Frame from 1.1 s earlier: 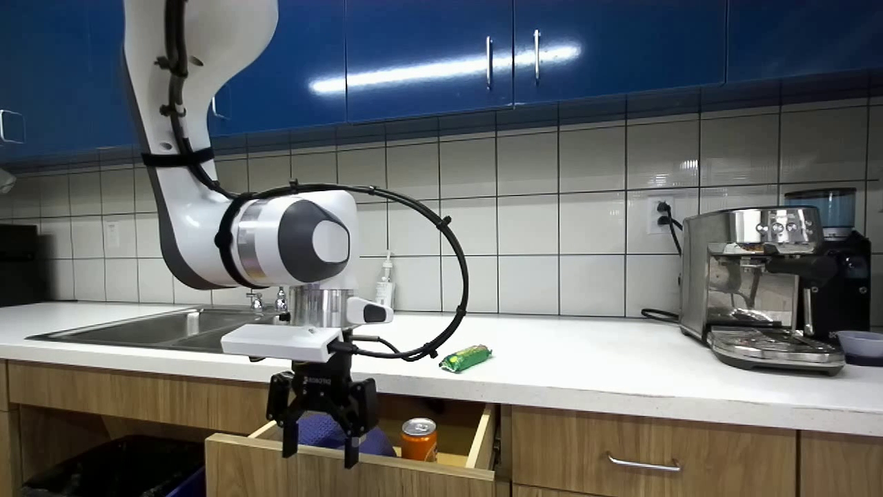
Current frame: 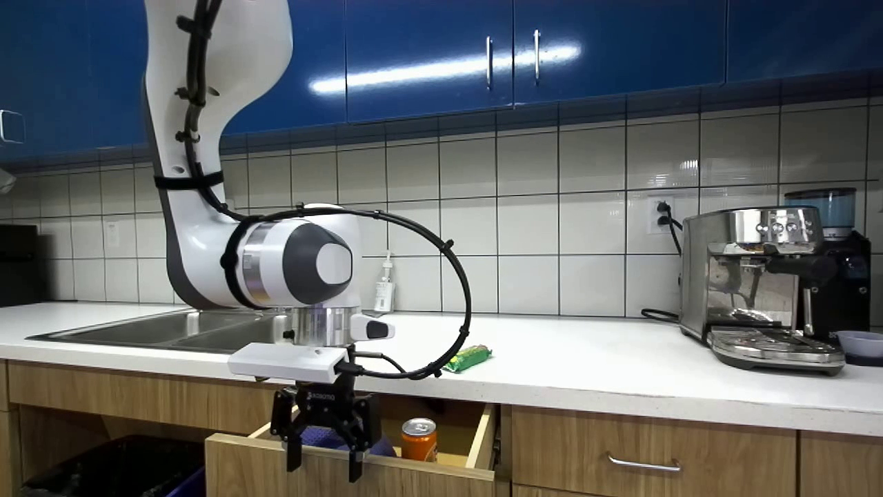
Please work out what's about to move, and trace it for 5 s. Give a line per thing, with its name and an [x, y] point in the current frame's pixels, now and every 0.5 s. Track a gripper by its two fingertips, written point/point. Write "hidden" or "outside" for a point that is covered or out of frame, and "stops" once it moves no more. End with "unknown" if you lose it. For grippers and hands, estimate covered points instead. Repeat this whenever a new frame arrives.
wooden drawer with metal handle: [356, 464] [356, 464] [356, 464] [357, 463] [360, 462] [363, 460] [369, 457] [374, 454] [379, 451] [384, 449] [388, 447]
orange soda can: [419, 443] [419, 443] [419, 443] [420, 442] [421, 439] [424, 436] [428, 430] [432, 424] [435, 421] stops
blue-purple cloth-like item: [339, 439] [339, 439] [339, 439] [340, 438] [343, 435] [347, 431] [353, 425] [358, 420] [362, 416] [367, 412] hidden
gripper: [354, 477]/[295, 470] [354, 477]/[295, 470] [354, 477]/[295, 470] [357, 473]/[299, 466] [365, 468]/[307, 463] [377, 459]/[319, 456] [388, 451]/[333, 449] [399, 447]/[346, 445] [405, 440]/[354, 437] [412, 433]/[362, 432] [426, 424]/[377, 423]

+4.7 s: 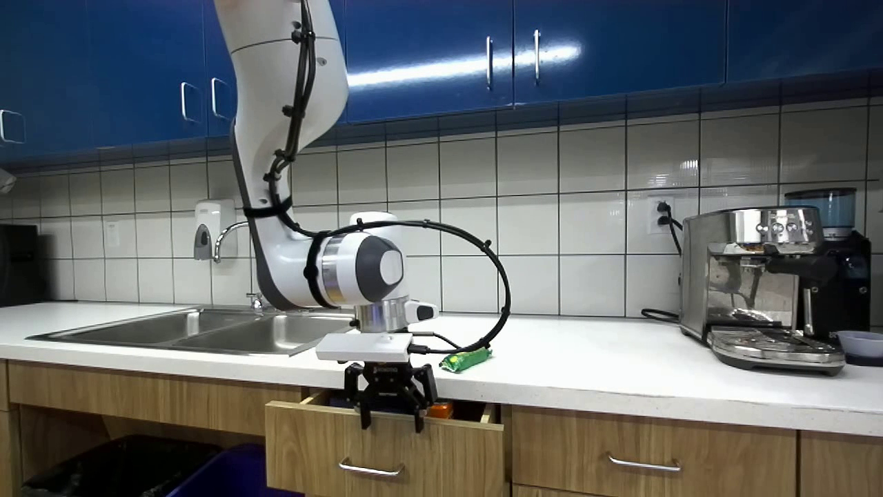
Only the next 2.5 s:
gripper: [418, 429]/[368, 428] [433, 421]/[384, 420] [433, 419]/[385, 418] [425, 417]/[373, 416] [418, 386]/[366, 385] [422, 358]/[371, 357]

